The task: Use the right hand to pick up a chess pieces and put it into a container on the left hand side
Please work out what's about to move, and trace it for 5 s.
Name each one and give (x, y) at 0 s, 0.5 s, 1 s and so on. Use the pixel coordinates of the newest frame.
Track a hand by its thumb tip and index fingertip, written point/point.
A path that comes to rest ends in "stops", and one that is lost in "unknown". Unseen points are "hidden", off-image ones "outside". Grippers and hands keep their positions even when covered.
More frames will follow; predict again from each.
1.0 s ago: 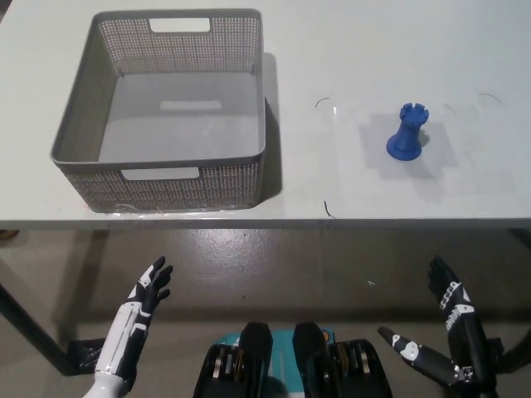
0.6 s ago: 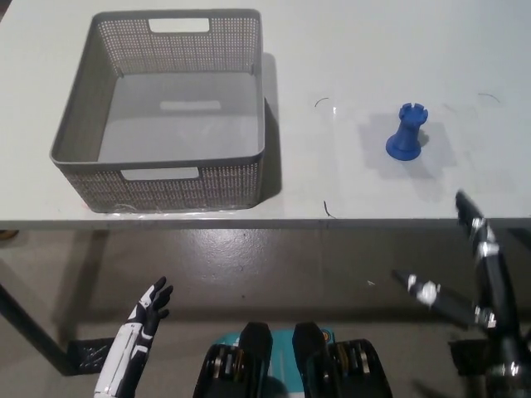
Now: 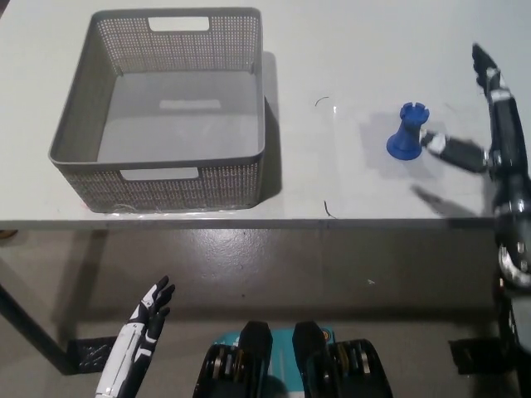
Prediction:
blue rook chess piece: (408, 133) (408, 133) (408, 133) (408, 133) (408, 133) (408, 133) (410, 134) (428, 140) (421, 103) (394, 5) (251, 0)
left robot hand: (160, 313)/(167, 276) (162, 315)/(166, 279) (163, 315)/(168, 278) (164, 316)/(169, 279) (165, 318)/(170, 281) (165, 318)/(172, 279) (168, 313)/(175, 272) (168, 304)/(176, 264) (168, 302)/(176, 261) (170, 302)/(178, 260) (169, 298)/(178, 258)
right robot hand: (417, 135)/(475, 44) (398, 80)/(454, 24) (392, 87)/(442, 46) (387, 95)/(438, 57) (383, 107)/(432, 69) (379, 122)/(426, 86) (387, 130)/(419, 95) (409, 129)/(415, 96) (411, 125)/(416, 95) outside outside

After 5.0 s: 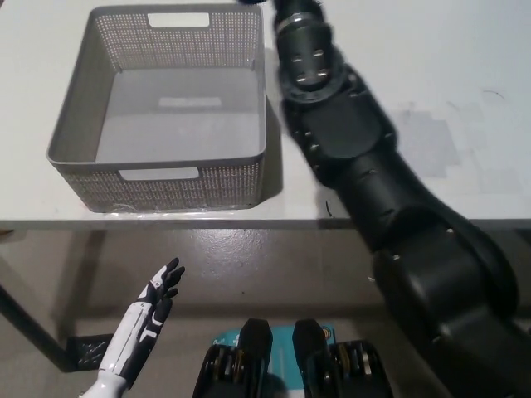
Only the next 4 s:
blue rook chess piece: (251, 0) (178, 44) (192, 90) (209, 120) (201, 115) (192, 109) (186, 105) (177, 101) (175, 96)
left robot hand: (169, 298)/(178, 258) (173, 297)/(182, 257) (183, 294)/(192, 253) (190, 292)/(198, 251) (192, 290)/(200, 248) (191, 295)/(199, 255) (185, 308)/(193, 269) (171, 301)/(178, 262) (154, 283)/(162, 247)
right robot hand: outside (148, 30)/(163, 0) (161, 62)/(171, 13) (166, 104)/(184, 32) (173, 23)/(208, 7) outside (351, 155)/(409, 60) (397, 295)/(455, 217) (387, 335)/(441, 260)

